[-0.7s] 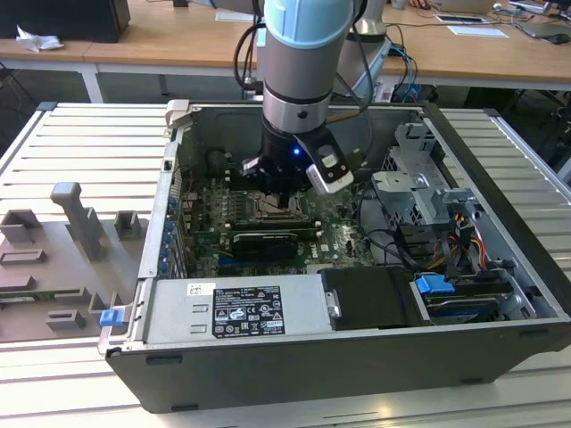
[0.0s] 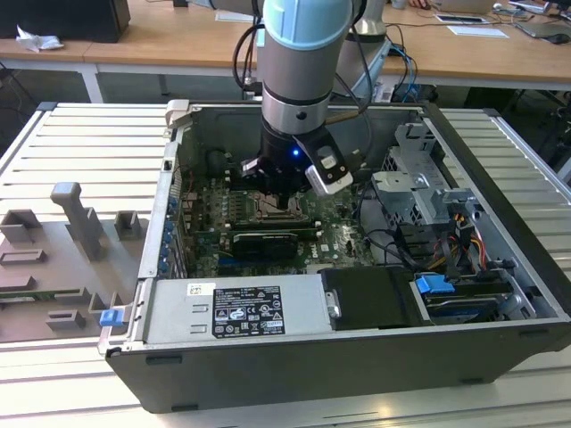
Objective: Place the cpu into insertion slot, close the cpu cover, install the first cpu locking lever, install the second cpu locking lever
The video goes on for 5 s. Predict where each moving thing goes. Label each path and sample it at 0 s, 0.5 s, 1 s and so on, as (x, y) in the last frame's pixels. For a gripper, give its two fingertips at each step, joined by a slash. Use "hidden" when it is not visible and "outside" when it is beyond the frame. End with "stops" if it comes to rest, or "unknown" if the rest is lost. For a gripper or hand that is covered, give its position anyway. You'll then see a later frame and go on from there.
metal cpu locking lever: (284, 207) (281, 207) (279, 208) (277, 210) (276, 212) (274, 213) (272, 215) (271, 216) stops
gripper: (286, 222)/(286, 222) (283, 222)/(283, 223) (274, 223)/(274, 224) (269, 227)/(269, 227) (269, 231)/(268, 231) (268, 231)/(268, 231) (263, 233)/(263, 233) (258, 233)/(258, 233) stops

